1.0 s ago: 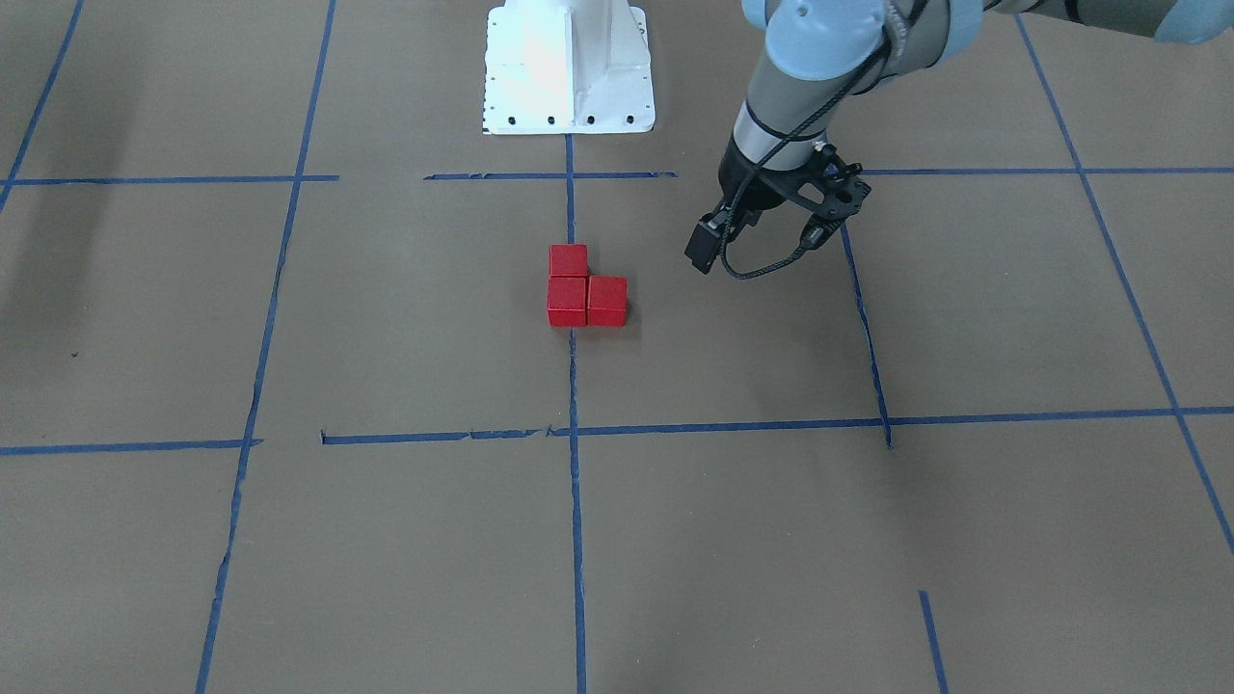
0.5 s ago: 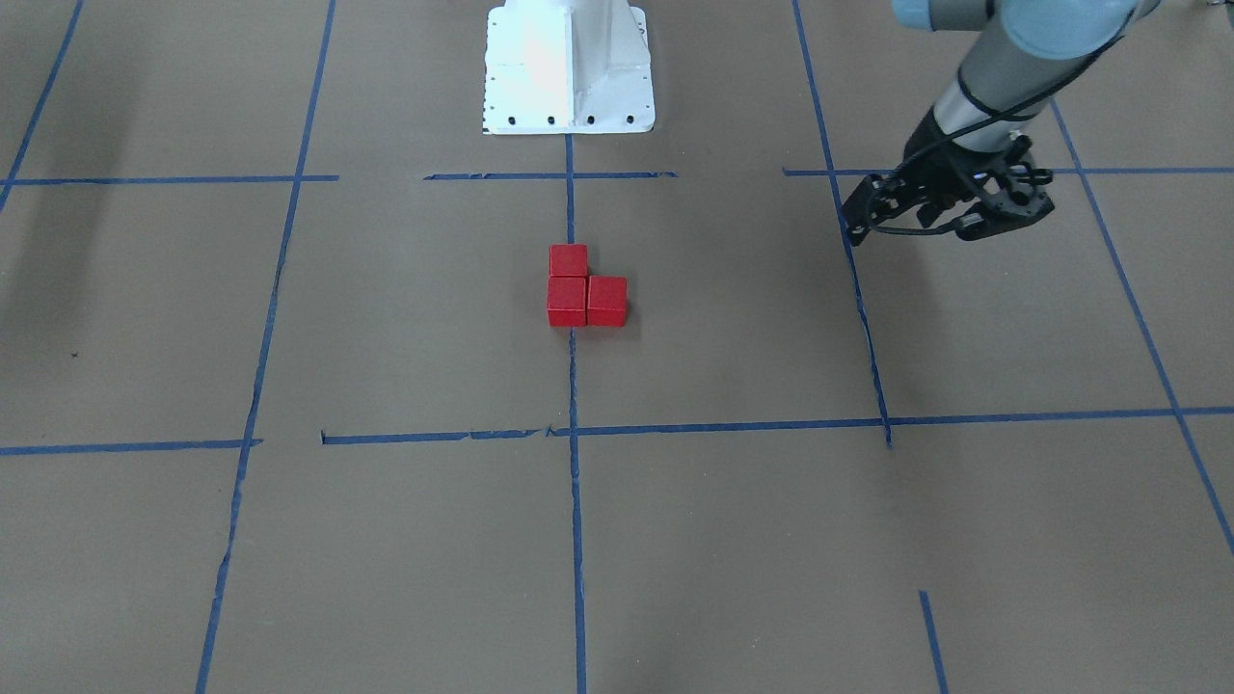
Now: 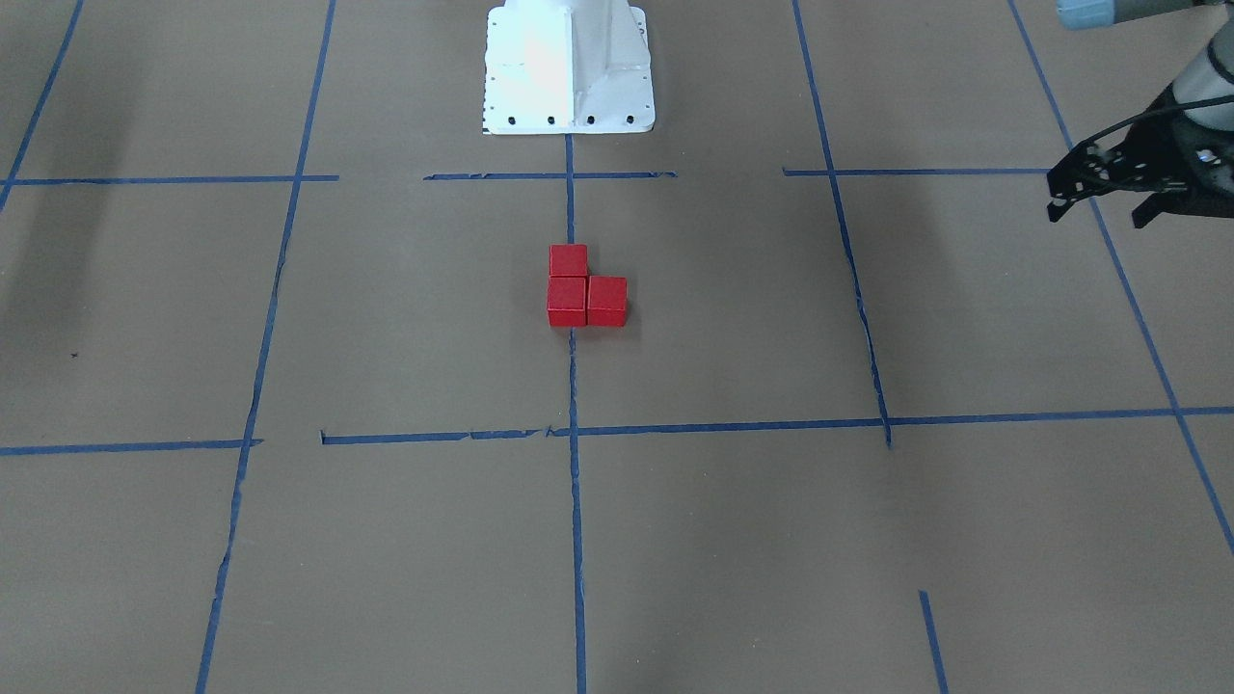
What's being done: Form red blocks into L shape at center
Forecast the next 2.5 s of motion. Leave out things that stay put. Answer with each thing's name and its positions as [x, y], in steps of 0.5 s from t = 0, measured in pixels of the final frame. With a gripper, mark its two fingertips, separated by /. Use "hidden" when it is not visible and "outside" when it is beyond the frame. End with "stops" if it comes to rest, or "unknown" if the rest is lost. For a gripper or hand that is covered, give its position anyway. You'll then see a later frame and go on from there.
robot's left gripper: [1129, 222]/[1051, 217] outside/[1221, 174] outside stops

